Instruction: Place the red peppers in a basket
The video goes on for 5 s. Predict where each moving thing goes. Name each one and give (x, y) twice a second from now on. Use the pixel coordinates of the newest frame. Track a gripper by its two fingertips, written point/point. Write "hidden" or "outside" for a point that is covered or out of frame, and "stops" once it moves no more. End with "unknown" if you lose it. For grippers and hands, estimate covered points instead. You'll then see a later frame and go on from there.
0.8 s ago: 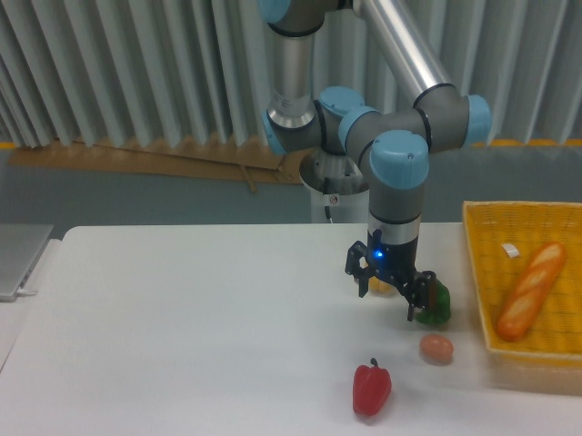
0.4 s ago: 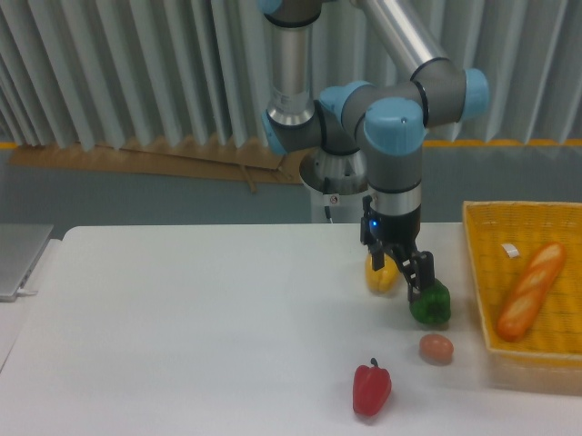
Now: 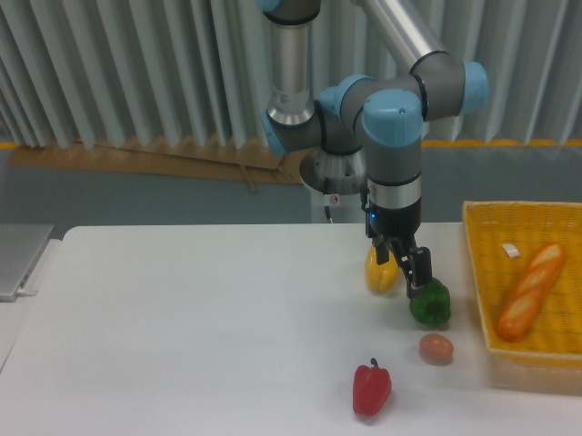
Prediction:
red bell pepper: (372, 390) (372, 390) (372, 390) (372, 390) (372, 390) (372, 390) (372, 390) (372, 390) (371, 390) (372, 383) (376, 368)
gripper: (413, 294)/(386, 263) (413, 300)/(375, 274) (404, 320)/(361, 297) (402, 341)/(357, 319) (393, 363)/(349, 340) (395, 378)/(350, 354) (398, 391)/(355, 366) (397, 396)/(354, 369) (386, 394)/(362, 379) (383, 390)/(363, 378) (387, 374)/(368, 361)

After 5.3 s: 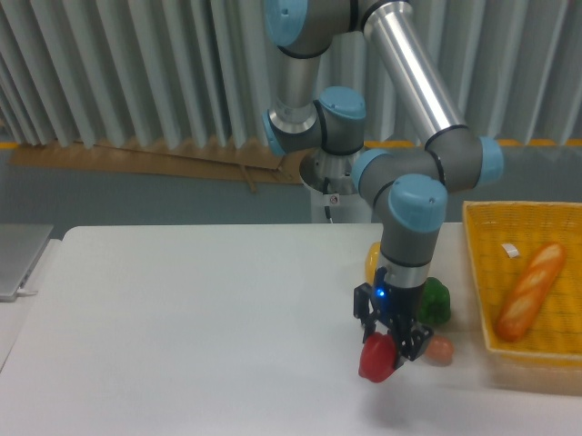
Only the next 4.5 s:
red bell pepper: (379, 356) (401, 324) (431, 291) (466, 275) (495, 275) (523, 275) (544, 285) (561, 304) (579, 323) (580, 325)
gripper: (390, 364)/(372, 350) (415, 332)/(400, 317) (441, 295)/(427, 280) (488, 274)/(475, 259) (532, 260)/(521, 244) (546, 273)/(537, 255) (547, 289)/(541, 271) (553, 310)/(546, 291) (554, 321)/(539, 284) (535, 317)/(518, 281)

